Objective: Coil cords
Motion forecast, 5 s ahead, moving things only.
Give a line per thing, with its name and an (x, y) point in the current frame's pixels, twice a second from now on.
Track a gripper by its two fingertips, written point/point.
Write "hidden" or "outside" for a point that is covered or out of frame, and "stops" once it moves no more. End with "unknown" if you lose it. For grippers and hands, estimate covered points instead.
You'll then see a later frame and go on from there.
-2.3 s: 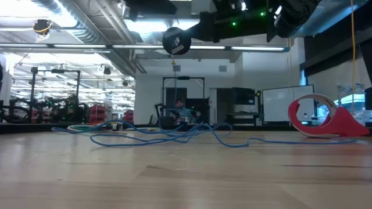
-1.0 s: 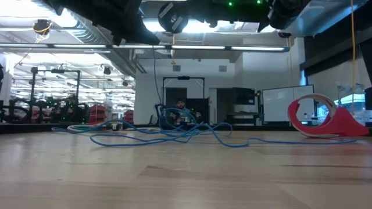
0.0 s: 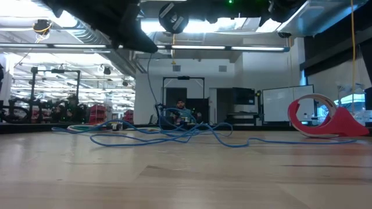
black cable spool: (174, 17) (178, 9) (177, 2) (176, 5) hidden (177, 34) (177, 37) (176, 26) (176, 17) (176, 13) (177, 11)
blue cable: (172, 129) (173, 129) (174, 129) (178, 129) (181, 129) (182, 129) (178, 130) stops
robot's left gripper: (155, 51)/(157, 50) (158, 54)/(159, 54) (169, 53)/(169, 53) (195, 43)/(195, 43) (202, 26)/(202, 26) (193, 14)/(193, 14) (174, 16)/(174, 16) (158, 26)/(158, 26) (158, 28)/(159, 27) (160, 34)/(162, 33) (165, 50)/(168, 50)
robot's right gripper: (177, 7)/(177, 7) outside outside outside (176, 10)/(176, 10) (177, 23)/(177, 23) (178, 27)/(178, 27) (179, 15)/(179, 15) (178, 2)/(178, 3) stops

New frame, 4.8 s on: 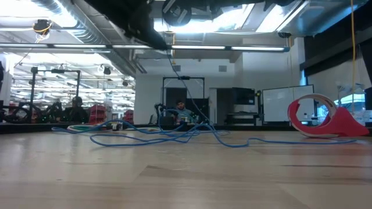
black cable spool: (177, 12) (179, 15) (181, 27) (181, 35) (180, 35) (179, 37) (178, 39) (183, 46) (186, 46) stops
robot's left gripper: (165, 48)/(167, 48) (167, 50)/(169, 49) (158, 26)/(160, 23) (165, 35)/(166, 33) (168, 31)/(169, 28) (172, 28)/(173, 26) (172, 30)/(172, 30) (176, 37)/(176, 37) (178, 41)/(178, 41) (178, 39)/(178, 39) (180, 37)/(180, 37)
robot's right gripper: (178, 1)/(178, 1) outside (186, 25)/(186, 25) (182, 25)/(182, 25) (181, 24)/(181, 24) (181, 23)/(181, 23) (182, 20)/(182, 22) (192, 34)/(192, 37) (190, 32)/(189, 34) (188, 41)/(188, 43) (188, 43)/(188, 43)

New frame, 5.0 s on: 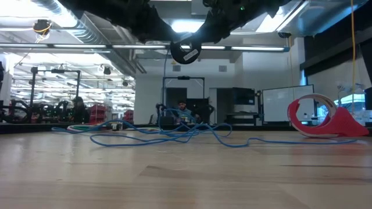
black cable spool: (185, 48) (184, 30) (187, 22) (186, 20) (180, 21) (174, 27) (177, 42) (176, 45) (171, 28) (169, 10) (185, 7)
robot's left gripper: (180, 37)/(180, 37) (164, 32)/(165, 29) (171, 51)/(175, 50) (177, 64)/(178, 64) (189, 64)/(189, 64) (195, 41)/(195, 40) (187, 24)/(187, 24) (163, 26)/(163, 25) (154, 48)/(155, 48) (165, 62)/(166, 62) (169, 56)/(173, 54)
robot's right gripper: (188, 43)/(188, 43) (188, 25)/(189, 26) (192, 15)/(192, 15) (192, 15)/(192, 15) (184, 16)/(184, 16) (178, 25)/(179, 25) (182, 38)/(182, 38) (182, 39)/(182, 39) (176, 24)/(176, 24) (173, 2)/(173, 2) (191, 2)/(191, 2)

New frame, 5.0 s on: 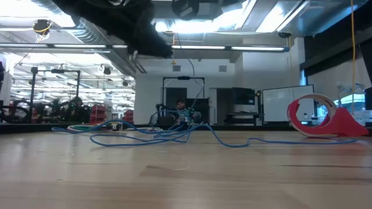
black cable spool: (185, 7) (186, 9) (186, 9) (181, 6) hidden hidden (173, 23) (174, 26) (176, 30) (181, 29) (184, 23)
blue cable: (176, 128) (177, 128) (177, 128) (177, 128) (177, 127) (176, 127) (176, 127) (175, 127) (175, 128) (173, 128) (168, 128)
robot's left gripper: (169, 56)/(173, 54) (182, 56)/(188, 53) (187, 50)/(187, 50) (191, 55)/(191, 55) (201, 27)/(201, 27) (193, 12)/(193, 12) (194, 17)/(194, 17) (195, 1)/(195, 1) outside (181, 2)/(181, 2) (165, 12)/(165, 11)
robot's right gripper: (191, 2)/(191, 2) (191, 4)/(191, 4) (191, 3)/(191, 4) (186, 0)/(186, 0) (180, 11)/(180, 11) (182, 22)/(182, 22) (180, 22)/(180, 22) (177, 14)/(177, 14) (180, 24)/(180, 24) (187, 25)/(187, 25) (190, 20)/(190, 20)

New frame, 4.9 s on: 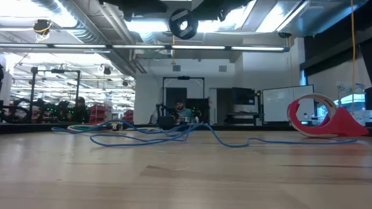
black cable spool: (184, 24) (184, 20) (184, 1) hidden hidden hidden hidden hidden (171, 4) (172, 7) (174, 7)
blue cable: (169, 128) (163, 128) (169, 127) (170, 127) (171, 127) (172, 127) (175, 126) (177, 125) (174, 124) (165, 125) (159, 125)
robot's left gripper: (166, 7)/(167, 7) (163, 29)/(163, 29) (162, 32)/(162, 32) (167, 40)/(167, 40) (169, 36)/(172, 32) (175, 41)/(175, 41) (192, 38)/(192, 38) (197, 5)/(197, 5) outside outside (150, 8)/(151, 7)
robot's right gripper: (190, 20)/(190, 20) (189, 12)/(189, 13) outside outside outside outside outside outside (178, 8)/(178, 8) (180, 12)/(180, 12) outside

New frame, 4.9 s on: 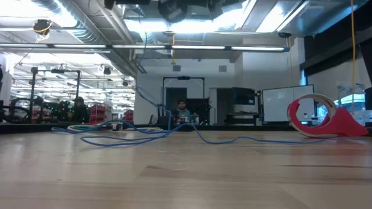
black cable spool: (173, 9) (179, 2) hidden hidden hidden (198, 8) (191, 6) (188, 7) (187, 8) (185, 6) (185, 4)
blue cable: (158, 125) (161, 125) (158, 125) (162, 123) (168, 125) (170, 127) (166, 127) stops
robot's left gripper: (149, 2)/(149, 2) (160, 26)/(160, 26) (160, 33)/(161, 33) (161, 47)/(161, 47) (162, 16)/(165, 14) (172, 1)/outside (174, 3)/outside (172, 4)/outside (174, 1)/outside (173, 6)/(174, 1) (175, 2)/(175, 2)
robot's right gripper: (179, 2)/(179, 2) outside outside outside outside outside outside outside outside outside outside

